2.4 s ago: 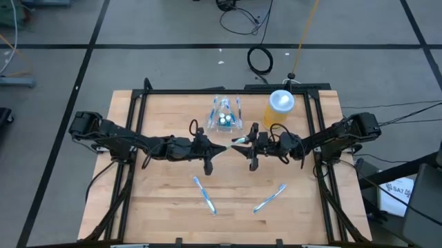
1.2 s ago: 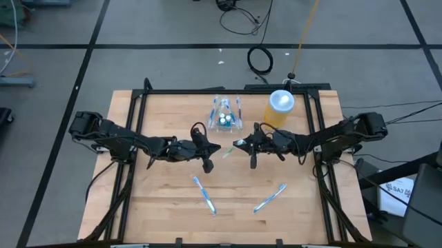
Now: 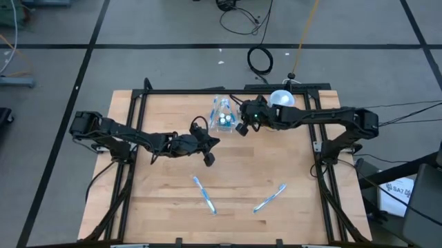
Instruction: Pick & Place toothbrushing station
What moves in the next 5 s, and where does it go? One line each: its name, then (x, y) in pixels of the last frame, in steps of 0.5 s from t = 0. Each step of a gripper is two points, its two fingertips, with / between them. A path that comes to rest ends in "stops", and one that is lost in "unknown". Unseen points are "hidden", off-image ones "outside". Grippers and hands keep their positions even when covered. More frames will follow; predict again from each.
blue and white toothbrush: (205, 196) (205, 196) (205, 196) (205, 196) (205, 196) (205, 196) (205, 196) (213, 189) (223, 181) (227, 176) (226, 173)
robot's left gripper: (219, 139)/(220, 140) (219, 140)/(219, 141) (217, 144)/(217, 145) (212, 166)/(213, 167) (205, 172)/(205, 173) (203, 179)/(201, 186) (202, 180)/(198, 187) (210, 177)/(209, 178) (223, 167)/(223, 167) stops
robot's right gripper: (239, 111)/(240, 111) (237, 115)/(239, 113) (239, 113)/(243, 108) (247, 121)/(250, 117) (247, 138)/(250, 134) (245, 140)/(248, 137) (244, 144)/(247, 140) (244, 154)/(246, 150) (241, 163)/(242, 159) (228, 166)/(230, 162) (225, 169)/(226, 165)

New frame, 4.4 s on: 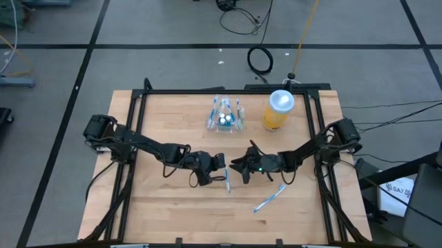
blue and white toothbrush: (227, 177) (226, 174) (225, 171) (225, 168) (225, 167) (225, 164) (226, 156) (228, 152) stops
robot's left gripper: (225, 165)/(225, 166) (226, 166)/(226, 166) (223, 164)/(222, 164) (228, 163)/(228, 163) (228, 164)/(227, 165) (222, 164)/(222, 164) (211, 146)/(211, 147) (211, 143)/(211, 145) (227, 149)/(226, 154) (234, 147)/(233, 157) (236, 150)/(236, 153)
robot's right gripper: (230, 166)/(231, 162) (225, 170)/(226, 165) (224, 167)/(225, 163) (224, 169)/(224, 164) (224, 167)/(224, 166) (224, 165)/(224, 164) (226, 154)/(226, 153) stops

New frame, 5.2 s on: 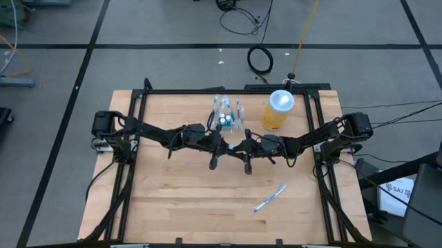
blue and white toothbrush: (229, 152) (224, 146) (208, 129) (197, 110) (197, 104) (201, 106) (204, 111) (209, 114) (213, 113) stops
robot's left gripper: (236, 151)/(236, 152) (234, 148)/(234, 149) (214, 124)/(214, 125) (202, 104)/(202, 104) (201, 98)/(201, 99) (206, 101)/(206, 101) (206, 101)/(206, 101) (215, 107)/(215, 107) (216, 112)/(216, 113) (213, 110)/(215, 113) (212, 108)/(215, 113)
robot's right gripper: (227, 153)/(228, 150) (228, 155)/(228, 149) (230, 157)/(230, 151) (232, 159)/(233, 153) (232, 153)/(233, 148) (231, 151)/(232, 146) (231, 151)/(232, 146) (230, 150)/(231, 145) (230, 149)/(231, 144) (229, 145)/(230, 141) (235, 176)/(235, 172)

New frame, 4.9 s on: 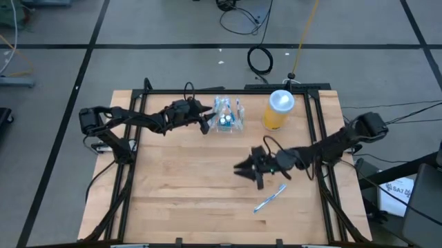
blue and white toothbrush: (270, 198) (270, 198) (270, 198) (270, 198) (277, 199) (272, 192) (254, 144) (241, 115) (237, 118) (236, 121) (240, 119)
robot's left gripper: (212, 109)/(216, 114) (210, 103)/(214, 108) (207, 103)/(211, 108) (207, 103)/(211, 108) (207, 103)/(211, 108) (207, 103)/(211, 108) (207, 102)/(211, 108) (207, 101)/(211, 107) (208, 101)/(212, 106) (208, 101)/(212, 107) (204, 105)/(208, 111)
robot's right gripper: (234, 168)/(234, 164) (245, 195)/(247, 193) (273, 205)/(277, 205) (277, 193)/(282, 194) (283, 188)/(286, 188) (270, 183)/(270, 183) (246, 140)/(246, 140) (243, 107)/(244, 107) (241, 109)/(241, 109) (236, 120)/(236, 120) (241, 119)/(242, 118)

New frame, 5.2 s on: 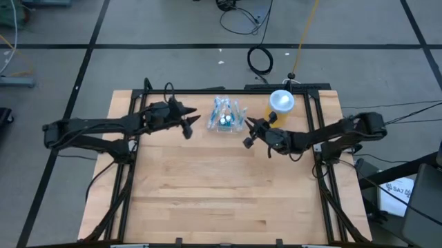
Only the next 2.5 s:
robot's left gripper: (198, 108)/(202, 115) (174, 117)/(176, 124) (164, 122)/(165, 130) (163, 135)/(163, 143) (169, 136)/(169, 144) (173, 145)/(172, 153)
robot's right gripper: (245, 120)/(247, 118) (252, 140)/(253, 137) (271, 143)/(271, 142) (283, 150)/(283, 150) (280, 154)/(280, 154) (278, 155)/(278, 155)

